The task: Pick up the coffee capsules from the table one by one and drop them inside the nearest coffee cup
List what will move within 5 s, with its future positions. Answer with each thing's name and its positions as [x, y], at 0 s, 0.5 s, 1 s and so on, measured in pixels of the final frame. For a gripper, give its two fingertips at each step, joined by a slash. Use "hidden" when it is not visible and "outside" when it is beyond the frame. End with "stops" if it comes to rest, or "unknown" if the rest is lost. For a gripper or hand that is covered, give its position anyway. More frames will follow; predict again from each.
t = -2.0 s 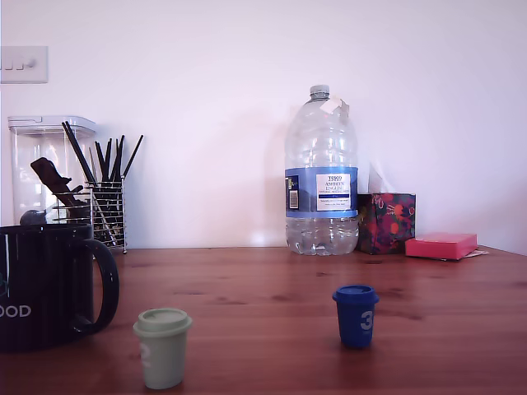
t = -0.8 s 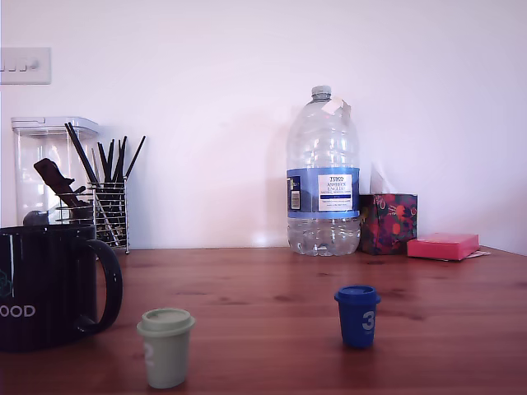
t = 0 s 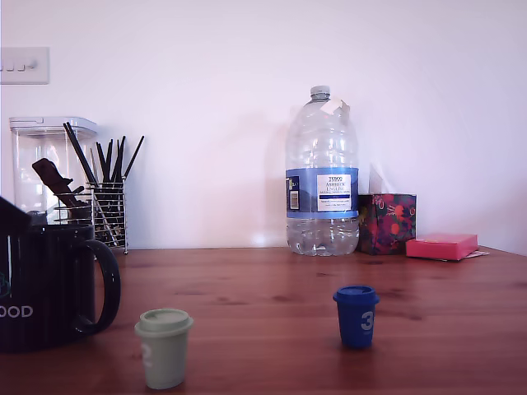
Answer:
pale green coffee capsule: [163, 347] [163, 347] [163, 347] [163, 347] [163, 347] [170, 342] [178, 337] [203, 232] [125, 156] [53, 175] [26, 186]
black robot gripper: [27, 225]/[24, 223] [69, 247]/[65, 244] [142, 276]/[134, 272] [161, 300]/[148, 291] [207, 320]/[186, 307] [214, 326]/[194, 314] [220, 332]/[202, 321] [242, 228]/[219, 223] [159, 156]/[133, 159] [87, 176]/[52, 185] [66, 188]/[28, 190]

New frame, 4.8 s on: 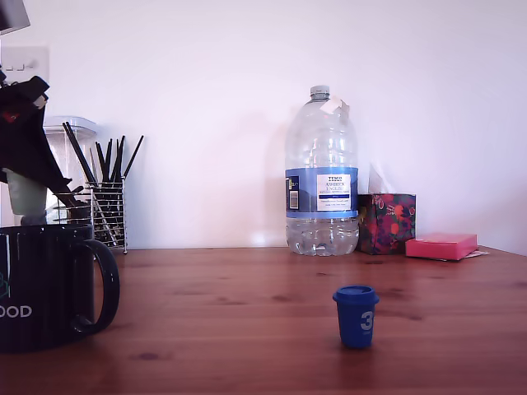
black robot gripper: [63, 188]/[26, 190] [71, 188]/[32, 191] [78, 188]/[38, 192] [121, 168]/[94, 167] [183, 128]/[163, 126] [280, 143]/[248, 142] [329, 216]/[281, 221] [331, 254]/[275, 262] [353, 267]/[291, 273] [375, 281]/[307, 285] [387, 293]/[318, 296]

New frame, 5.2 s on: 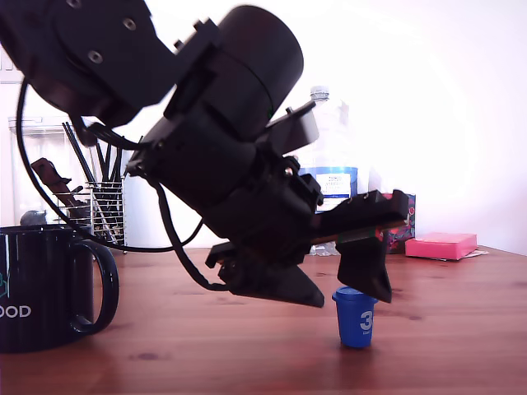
blue coffee capsule: [356, 315] [356, 315] [355, 312] [357, 307] [342, 246] [316, 148] [208, 167] [90, 177] [50, 189] [32, 197] hidden
black robot gripper: [388, 299]/[321, 302] [387, 314]/[325, 316] [376, 320]/[337, 321] [372, 318]/[345, 319] [356, 258]/[329, 259] [329, 161]/[301, 162] [217, 178]/[194, 178] [100, 187]/[75, 188] [60, 198]/[34, 201] [43, 207]/[16, 210] [49, 209]/[7, 211]

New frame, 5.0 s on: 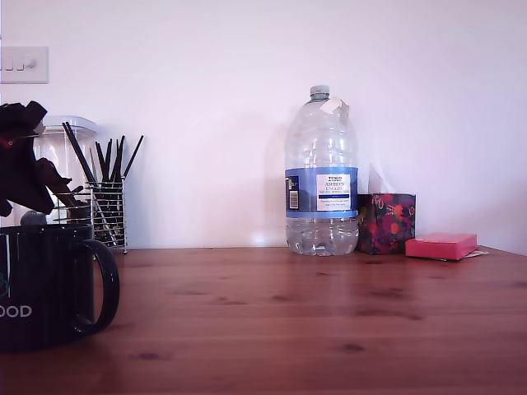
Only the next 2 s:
black robot gripper: [49, 209]/[7, 211] [55, 209]/[4, 211] [41, 163]/[2, 167] [21, 94]/[0, 100] outside

